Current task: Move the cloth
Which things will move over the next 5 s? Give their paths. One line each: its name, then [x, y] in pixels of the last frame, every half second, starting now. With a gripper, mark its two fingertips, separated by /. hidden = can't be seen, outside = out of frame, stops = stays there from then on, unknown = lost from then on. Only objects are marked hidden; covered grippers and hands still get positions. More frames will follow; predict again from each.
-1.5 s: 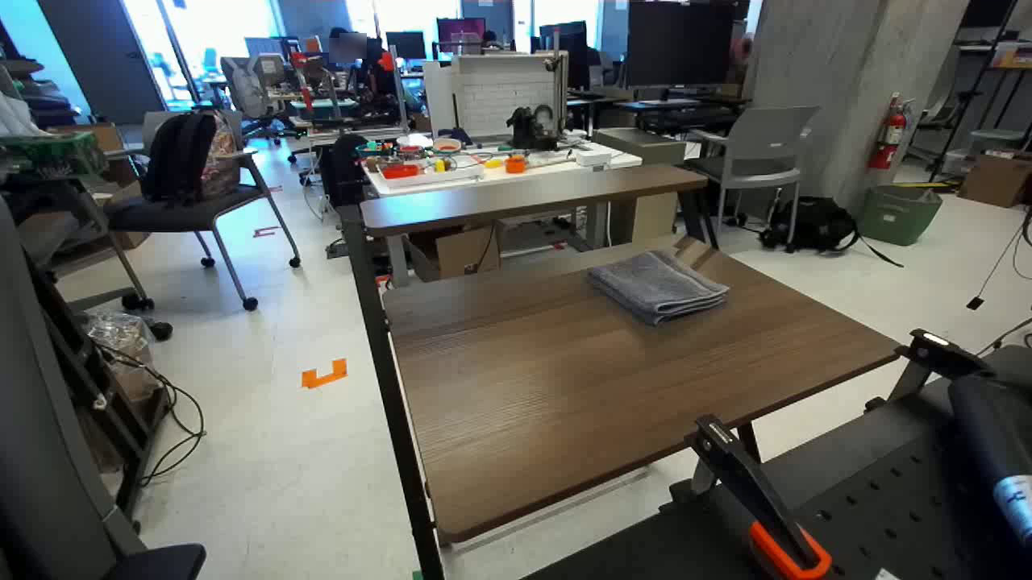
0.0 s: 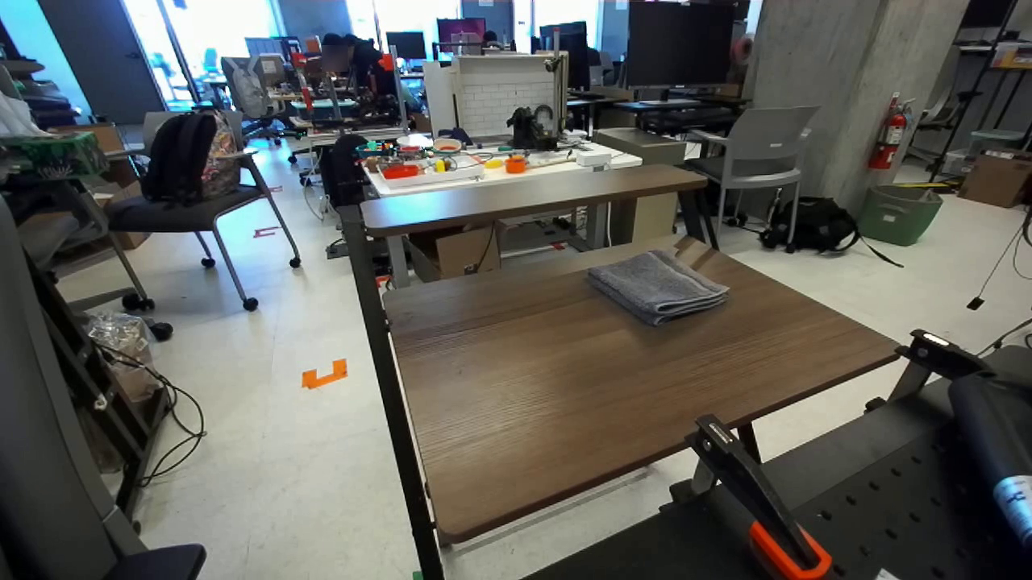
folded gray cloth: [658, 285] [658, 285] [658, 285] [658, 285] [658, 285] [658, 285] [658, 285] [658, 285] [658, 285] [648, 290] [633, 297]
gripper: outside outside [704, 99]/[621, 86] [688, 182]/[619, 175] [686, 201]/[619, 196] [679, 200]/[615, 194] [683, 233]/[623, 228] [692, 249]/[635, 244] [687, 272]/[633, 268] [682, 292]/[629, 289] [661, 301]/[607, 302]

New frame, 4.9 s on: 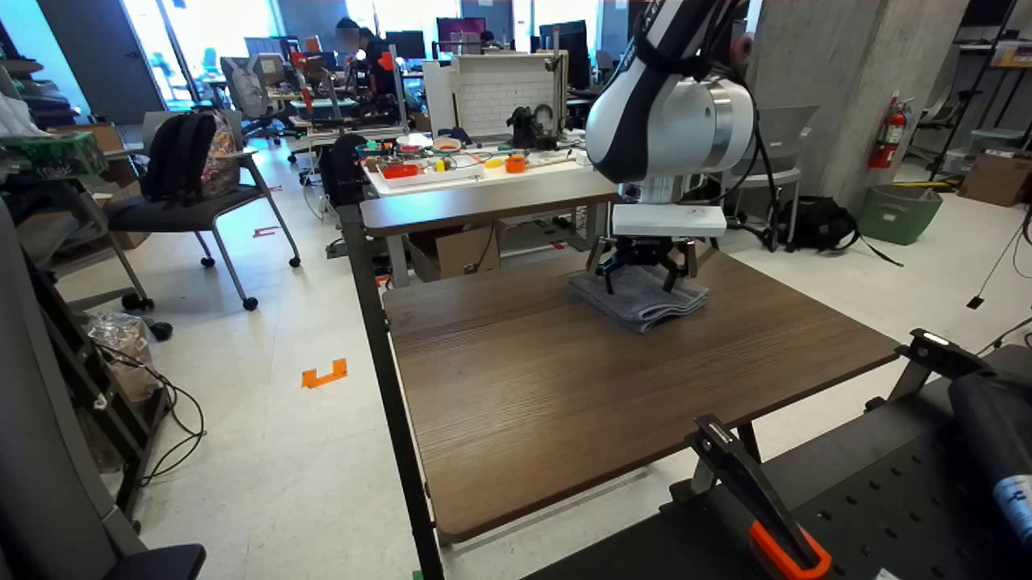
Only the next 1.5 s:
folded gray cloth: [639, 295] [600, 308] [571, 319] [556, 327]
gripper: [664, 299]/[611, 299] [629, 312]/[575, 318] [596, 330]/[540, 340] [587, 327]/[530, 338]

